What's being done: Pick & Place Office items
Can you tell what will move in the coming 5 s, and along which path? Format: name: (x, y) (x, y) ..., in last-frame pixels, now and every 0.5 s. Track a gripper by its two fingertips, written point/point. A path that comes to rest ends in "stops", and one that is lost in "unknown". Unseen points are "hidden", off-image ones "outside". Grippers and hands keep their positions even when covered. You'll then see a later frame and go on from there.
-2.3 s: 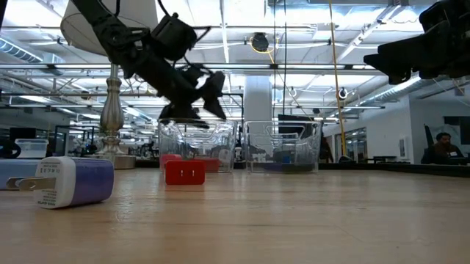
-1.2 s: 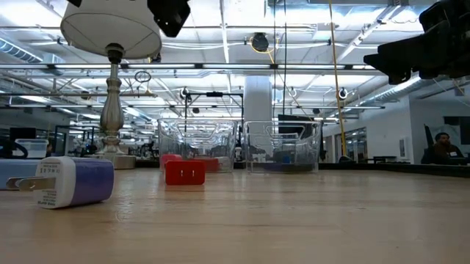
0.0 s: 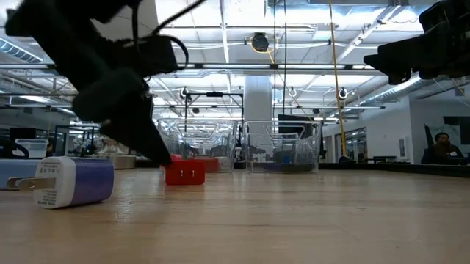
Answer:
red wall charger: (184, 172) (198, 172) (206, 172) (219, 173) (219, 173) (217, 173) (193, 174) (168, 176) (154, 177) stops
robot's left gripper: (170, 156)/(172, 161) (183, 164)/(192, 162) (192, 168)/(202, 153) (210, 153)/(215, 145) (234, 130)/(244, 123) (232, 164)/(240, 160) (181, 153)/(186, 131) (169, 151)/(167, 137) (178, 143)/(160, 139) (181, 140)/(167, 132) (187, 132)/(173, 120)

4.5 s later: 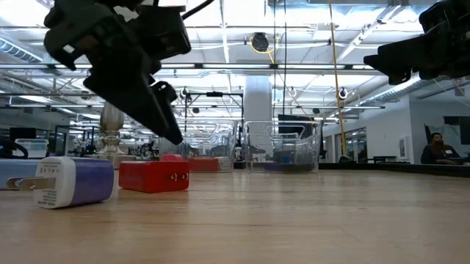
robot's left gripper: (181, 140)/(167, 132) (187, 132)/(173, 120) (180, 142)/(151, 140) (179, 174)/(142, 187) (187, 182)/(180, 182) (184, 182)/(157, 199) (194, 164)/(193, 179) (163, 184)/(164, 193) (143, 197)/(135, 206) (140, 199)/(134, 207) (142, 198)/(140, 204)

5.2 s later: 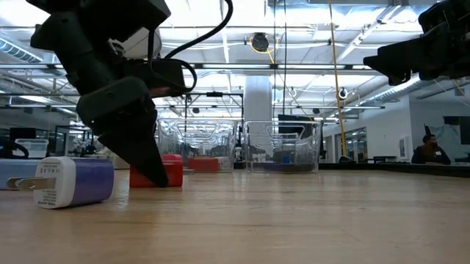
red wall charger: (156, 174) (159, 174) (163, 143) (187, 68) (207, 59) (218, 71) (210, 91) (200, 111) (194, 128) (200, 137) (205, 146)
robot's left gripper: (144, 197)/(143, 203) (147, 193)/(149, 199) (175, 153)/(175, 150) (197, 82)/(197, 69) (218, 68)/(218, 51) (229, 73)/(233, 59) (214, 97)/(223, 89) (199, 110)/(209, 104) (190, 134)/(203, 129) (202, 134)/(216, 131) (203, 152)/(217, 150)

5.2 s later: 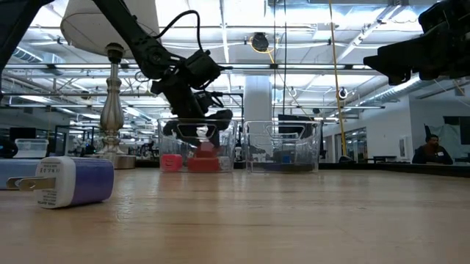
red wall charger: (206, 150) (203, 161) stops
purple and white USB charger: (73, 182) (73, 182) (73, 182) (73, 182) (73, 182) (73, 182) (86, 181) (104, 180) (104, 180) (106, 180) (113, 180)
robot's left gripper: (203, 152)/(218, 151) (202, 148)/(222, 147) (199, 84)/(214, 75) (192, 14)/outside outside (100, 117)/(22, 67) (35, 205)/outside (50, 222)/outside outside outside (92, 201)/(70, 218)

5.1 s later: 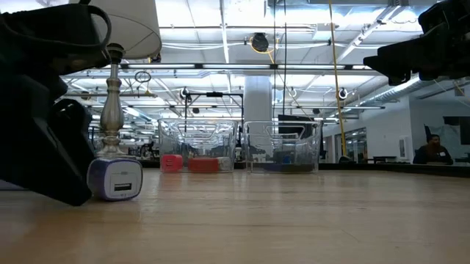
purple and white USB charger: (115, 180) (126, 179) (133, 179) (135, 178) (132, 176) (129, 174) (127, 172) (128, 168) (129, 164) (149, 139) (180, 99)
robot's left gripper: (101, 198)/(82, 213) (153, 176)/(140, 188) (159, 183)/(161, 183) (160, 176)/(156, 182) (160, 176)/(156, 182) (161, 174)/(159, 178) (161, 175)/(159, 178) (161, 175)/(159, 178) (164, 173)/(162, 175) (178, 108)/(176, 100) (195, 11)/outside

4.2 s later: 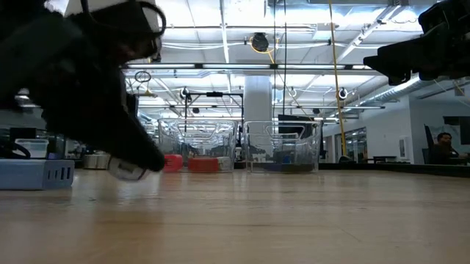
purple and white USB charger: (130, 162) (161, 123) (192, 84) (223, 45) (228, 62) (198, 55) (160, 33) (134, 61) (142, 113) (150, 165) (151, 165)
robot's left gripper: (166, 164)/(165, 166) (187, 59)/(188, 48) (201, 13)/(205, 2) (233, 45)/(238, 35) (237, 61)/(242, 54) (214, 73)/(218, 67) (161, 11)/(161, 2) (145, 54)/(144, 45) (146, 73)/(146, 73) (134, 139)/(138, 137) (141, 159)/(156, 154)

